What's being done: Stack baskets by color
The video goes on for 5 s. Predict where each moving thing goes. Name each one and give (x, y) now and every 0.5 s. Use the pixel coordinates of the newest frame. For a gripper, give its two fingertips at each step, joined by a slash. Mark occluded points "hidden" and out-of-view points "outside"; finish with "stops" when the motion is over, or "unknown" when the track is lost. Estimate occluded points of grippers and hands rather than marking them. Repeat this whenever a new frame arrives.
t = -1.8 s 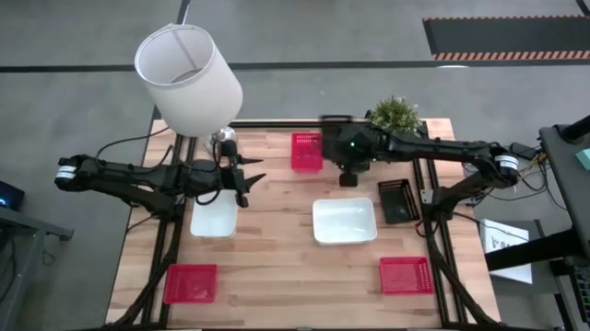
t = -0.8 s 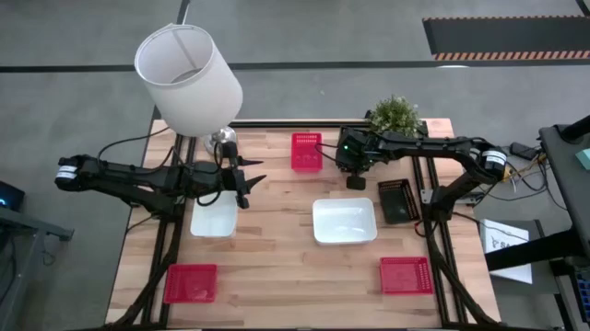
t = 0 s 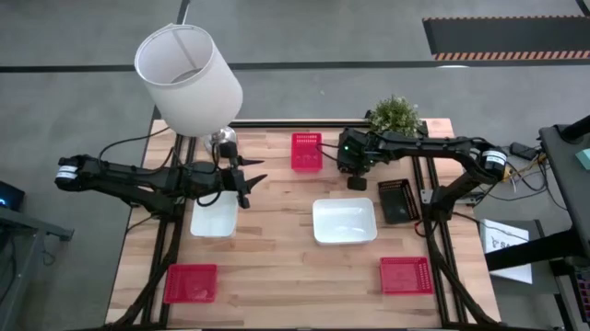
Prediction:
robot's left gripper: (264, 162)/(267, 173) (264, 161)/(267, 173) (264, 161)/(267, 173) (268, 164)/(270, 176) (288, 173)/(290, 185) (290, 185)/(293, 196) (281, 218)/(286, 226) (234, 275)/(243, 280) (217, 283)/(227, 288) (209, 281)/(220, 285) (210, 281)/(220, 285)
robot's right gripper: (346, 167)/(347, 165) (343, 165)/(344, 158) (338, 155)/(338, 154) (333, 162)/(333, 162) (333, 167)/(333, 167) (334, 173)/(334, 173) stops

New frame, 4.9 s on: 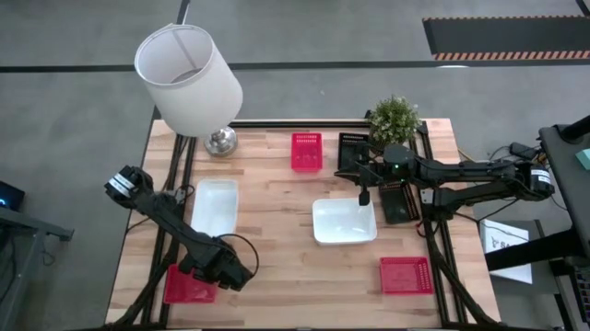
pink slotted basket: (191, 283) (191, 283) (196, 287) (221, 284) (255, 246) (295, 185) (306, 158) (308, 142) stops
robot's left gripper: (207, 282)/(217, 286) (214, 283)/(222, 286) (218, 295)/(218, 295) (229, 298)/(229, 298) (274, 257)/(274, 257) (295, 205)/(295, 205) (304, 175)/(304, 175) (311, 163)/(311, 163) stops
robot's right gripper: (334, 173)/(334, 172) (334, 173)/(334, 173) (334, 173)/(334, 173) (341, 173)/(341, 173) (345, 181)/(345, 181) (346, 184)/(346, 184) (351, 184)/(351, 184) stops

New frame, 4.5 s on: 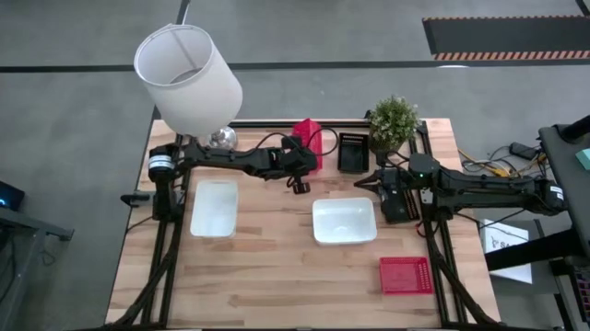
robot's left gripper: (309, 163)/(309, 163) (309, 163)/(309, 163) (309, 159)/(310, 166) (306, 159)/(307, 171) (302, 175)/(304, 188) (290, 175)/(292, 188) (246, 193)/(255, 200) (236, 205)/(246, 209) (229, 208)/(239, 213) (232, 212)/(235, 213) (232, 218)/(232, 218)
robot's right gripper: (354, 184)/(354, 184) (354, 184)/(354, 184) (354, 184)/(354, 184) (353, 178)/(353, 178) (342, 169)/(342, 169) (342, 174)/(342, 174) (344, 175)/(344, 174) (345, 175)/(345, 175) (345, 175)/(345, 175) (347, 179)/(347, 179) (349, 181)/(349, 181)

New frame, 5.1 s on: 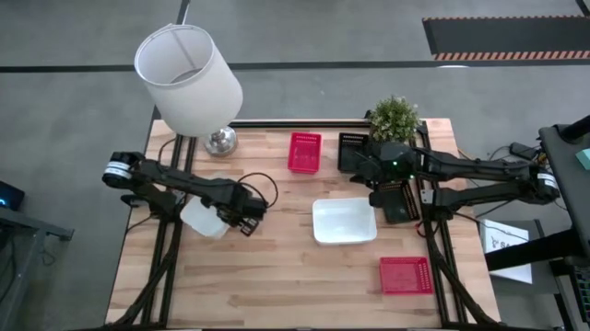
white plastic basket: (211, 207) (251, 202) (286, 195) (315, 191) (334, 192) (342, 202) (337, 202) (332, 201) (338, 203) stops
robot's left gripper: (232, 219)/(232, 219) (265, 222)/(265, 222) (287, 222)/(287, 222) (310, 217)/(310, 217) (331, 223)/(331, 223) (336, 231)/(336, 231) (325, 232)/(325, 232) stops
robot's right gripper: (350, 180)/(350, 180) (355, 179)/(355, 179) (362, 181)/(362, 180) (362, 182)/(362, 182) (362, 181)/(362, 181) (365, 180)/(365, 180) (369, 176)/(369, 170) (359, 177)/(357, 164) (350, 187)/(344, 173) (349, 196)/(341, 184) (352, 196)/(344, 185)

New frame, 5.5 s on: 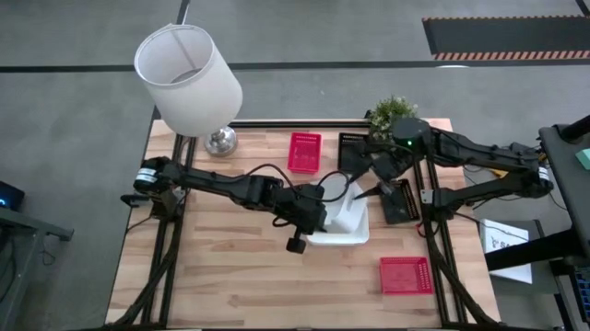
white plastic basket: (341, 204) (343, 204) (341, 206) (338, 214) (337, 215) stops
robot's left gripper: (326, 230)/(326, 230) (330, 232)/(330, 232) (328, 229)/(328, 229) (329, 226)/(327, 232) (324, 222)/(320, 232) (310, 210)/(307, 220) (295, 191)/(294, 202) (284, 185)/(284, 196) stops
robot's right gripper: (354, 197)/(347, 186) (370, 218)/(361, 207) (370, 233)/(361, 223) (367, 230)/(358, 220) (359, 228)/(353, 217) (357, 207)/(358, 197) (369, 196)/(375, 189) (399, 220)/(402, 212) (395, 229)/(397, 220) (391, 225)/(394, 216) (392, 221)/(392, 221)

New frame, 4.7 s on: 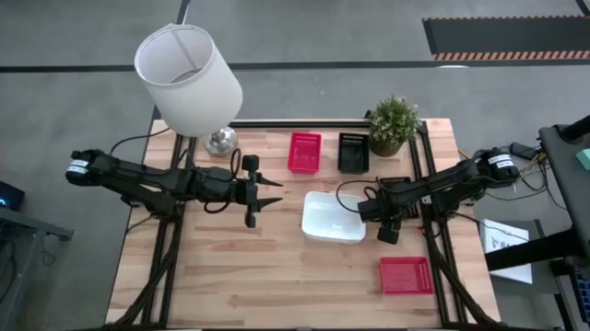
black slotted basket: (398, 199) (404, 201) (395, 177) (382, 167) (369, 157) (356, 147) (354, 147) (352, 149) stops
robot's right gripper: (391, 224)/(392, 219) (394, 218)/(394, 218) (382, 195)/(382, 195) (362, 182)/(362, 182) (350, 168)/(350, 168) (346, 163)/(346, 163) (345, 163)/(345, 163) stops

